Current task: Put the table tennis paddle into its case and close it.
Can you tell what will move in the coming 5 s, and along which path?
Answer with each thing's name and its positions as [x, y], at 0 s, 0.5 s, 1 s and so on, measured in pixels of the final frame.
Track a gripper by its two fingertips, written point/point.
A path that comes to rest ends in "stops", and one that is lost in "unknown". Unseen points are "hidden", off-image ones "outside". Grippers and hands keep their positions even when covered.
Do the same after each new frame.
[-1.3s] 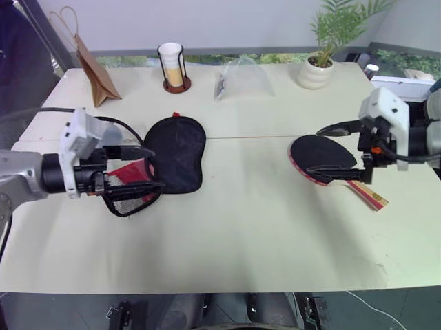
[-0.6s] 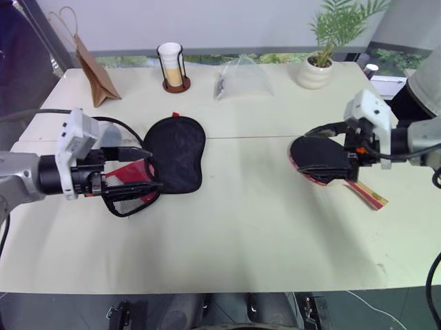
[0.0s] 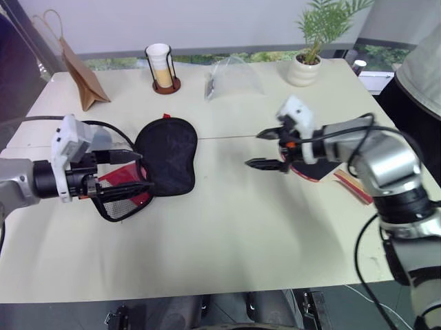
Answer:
table tennis paddle: [320, 164] [314, 162] [308, 160] [306, 160] [313, 161] [315, 162] [316, 162] [315, 162] [317, 160] [277, 158] [237, 167]
black and red paddle case: [138, 167] [130, 170] [123, 172] [121, 176] [166, 203] [189, 211] [196, 212] stops
blue plush zipper charm: [97, 139] [90, 142] [82, 145] [76, 148] [124, 167] [146, 174] [151, 175] stops
left gripper: [143, 156]/[154, 184] [136, 158]/[149, 186] [130, 159]/[144, 188] [124, 160]/[140, 189] [135, 161]/[149, 190] [141, 162]/[155, 190] [147, 164]/[160, 193] [152, 162]/[164, 191] [159, 163]/[169, 193] [168, 166]/[176, 197] [172, 168]/[179, 198]
right gripper: [256, 136]/[245, 163] [223, 147]/[216, 167] [190, 158]/[188, 172] [172, 170]/[173, 177] [230, 194]/[229, 199] [256, 198]/[255, 203] [295, 173]/[286, 187] [338, 166]/[319, 183] [347, 174]/[334, 185] [304, 178]/[295, 185] [265, 188]/[256, 194]

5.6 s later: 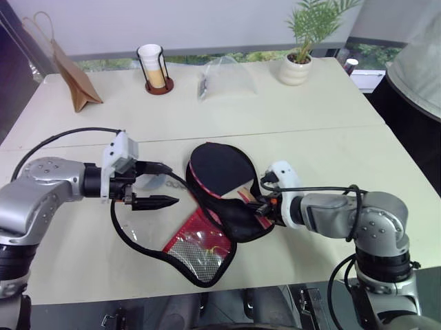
table tennis paddle: [227, 179] [227, 184] [227, 184] [227, 184] [230, 185] [230, 185] [229, 185] [230, 185] [228, 185] [228, 187] [230, 199]
black and red paddle case: [195, 212] [195, 212] [196, 212] [204, 208] [228, 197] [232, 195] [232, 195] [232, 195] [231, 195] [231, 196] [232, 208]
blue plush zipper charm: [150, 176] [150, 176] [151, 176] [151, 175] hidden [158, 171] [163, 170] stops
left gripper: [173, 170]/[180, 200] [144, 161]/[152, 189] [140, 183]/[148, 213] [164, 191]/[170, 221] [219, 176]/[225, 201] [218, 153]/[226, 181] [190, 151]/[201, 179] [178, 153]/[190, 181] stops
right gripper: [254, 198]/[245, 204] [261, 169]/[242, 189] [269, 149]/[253, 172] [284, 132]/[269, 157] [308, 129]/[288, 152] [281, 149]/[266, 175] [265, 177]/[249, 194] [268, 191]/[253, 204] [267, 196]/[254, 208] [258, 200]/[252, 206] [256, 219]/[253, 224]

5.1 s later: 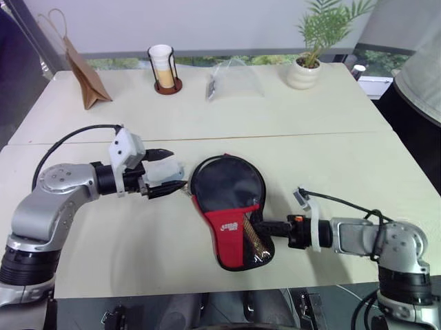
table tennis paddle: [231, 201] [239, 217] [239, 218] [239, 218] [235, 218] [240, 218] [253, 218] [249, 214] [249, 214] [250, 212] [249, 217]
black and red paddle case: [232, 211] [239, 228] [239, 229] [239, 229] [236, 229] [240, 228] [251, 225] [246, 223] [245, 221] [244, 219] [243, 223]
blue plush zipper charm: [165, 171] [173, 182] [174, 183] [174, 183] [172, 183] [184, 177] [211, 161] [218, 155] [203, 151] [212, 144] [204, 153]
left gripper: [174, 153]/[188, 182] [173, 151]/[186, 181] [169, 154]/[180, 185] [168, 160]/[176, 190] [175, 168]/[180, 195] [185, 169]/[188, 186] [210, 159]/[209, 166] [218, 155]/[218, 161] [203, 150]/[203, 156] [211, 144]/[211, 150] [203, 153]/[205, 162]
right gripper: [256, 224]/[253, 228] [268, 232]/[266, 236] [273, 201]/[269, 210] [238, 175]/[229, 205] [225, 191]/[220, 221] [231, 191]/[226, 220] [243, 190]/[238, 217] [238, 187]/[233, 214] [238, 186]/[232, 213] [239, 184]/[234, 211] [236, 188]/[232, 214]

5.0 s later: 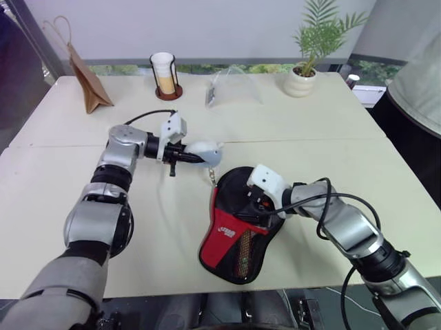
table tennis paddle: [249, 217] [252, 217] [252, 218] [252, 221] [252, 220] [254, 220] [252, 217] [250, 217] [238, 217] [229, 216] [232, 216]
black and red paddle case: [243, 223] [245, 224] [245, 225] [246, 228] [245, 228] [249, 228] [248, 224] [247, 224] [236, 225] [228, 224] [231, 225]
blue plush zipper charm: [204, 153] [232, 142] [254, 144] [288, 153] [285, 157] [290, 154] [286, 153] [284, 153] [263, 155] [244, 153] [247, 153]
left gripper: [203, 153]/[205, 162] [231, 142]/[234, 148] [252, 144]/[255, 151] [285, 153]/[289, 161] [277, 144]/[289, 164] [229, 131]/[237, 155] [219, 188]/[215, 221] [212, 211]/[205, 245] [208, 242]/[203, 284] [207, 247]/[204, 290] [190, 218]/[186, 256]
right gripper: [236, 188]/[232, 214] [239, 188]/[235, 216] [238, 189]/[234, 217] [239, 192]/[236, 219] [239, 192]/[236, 219] [276, 188]/[265, 214] [316, 191]/[301, 217] [303, 185]/[288, 209] [285, 176]/[271, 199] [268, 169]/[256, 192] [278, 169]/[266, 194]

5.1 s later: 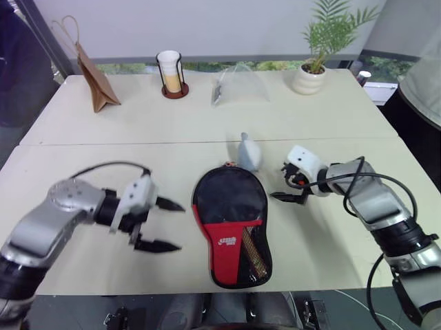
table tennis paddle: [234, 217] [230, 217] [231, 217] [231, 217] [233, 217] [235, 217] [237, 218] [239, 218] [240, 220] stops
black and red paddle case: [232, 225] [230, 226] [230, 226] [230, 226] [232, 227] [234, 227] [236, 228] [237, 228] [239, 230] [239, 231] [238, 233]
blue plush zipper charm: [249, 153] [245, 153] [246, 153] [245, 153] [264, 153] [282, 158] [296, 182] [300, 211] [305, 237] [306, 259] [291, 264]
left gripper: [186, 210]/[182, 248] [232, 191]/[231, 219] [247, 192]/[248, 220] [246, 190]/[249, 220] [248, 192]/[251, 221] [249, 193]/[254, 222] [251, 193]/[256, 223] [253, 193]/[258, 223] [253, 193]/[261, 224] stops
right gripper: [281, 170]/[269, 195] [282, 137]/[266, 159] [252, 135]/[236, 151] [244, 147]/[235, 155] [263, 148]/[255, 155] [281, 154]/[275, 159] [297, 179]/[290, 185] [302, 210]/[296, 216] [306, 233]/[302, 244] [308, 253]/[305, 268] [295, 258]/[293, 275]

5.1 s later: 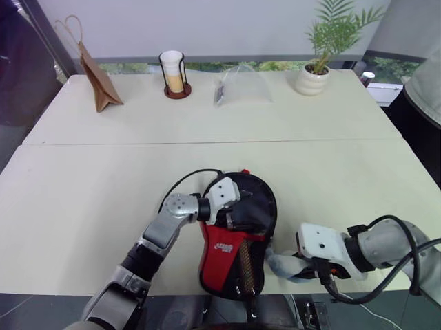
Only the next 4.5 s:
table tennis paddle: [240, 223] [241, 230] [239, 232] [233, 228] [220, 222] [220, 218] [225, 215] [226, 216] [227, 218] [230, 220]
black and red paddle case: [238, 234] [236, 241] [233, 242] [228, 240] [217, 232] [218, 227] [223, 223] [224, 225] [225, 226] [227, 228]
blue plush zipper charm: [288, 265] [295, 287] [294, 261] [280, 221] [259, 194] [266, 199] [281, 212] [286, 250] [286, 263] [282, 268]
left gripper: [252, 195]/[261, 225] [254, 198]/[260, 231] [252, 198]/[259, 230] [245, 195]/[254, 225] [234, 192]/[246, 221] [233, 192]/[242, 221] [234, 191]/[240, 223] [238, 192]/[243, 224] [239, 194]/[244, 225] [242, 196]/[247, 229]
right gripper: [293, 258]/[290, 276] [301, 277]/[295, 298] [296, 255]/[287, 267] [281, 212]/[272, 222] [260, 185]/[251, 194] [269, 193]/[259, 201] [284, 208]/[274, 217] [288, 243]/[279, 257] [290, 255]/[282, 273] [287, 260]/[276, 278]

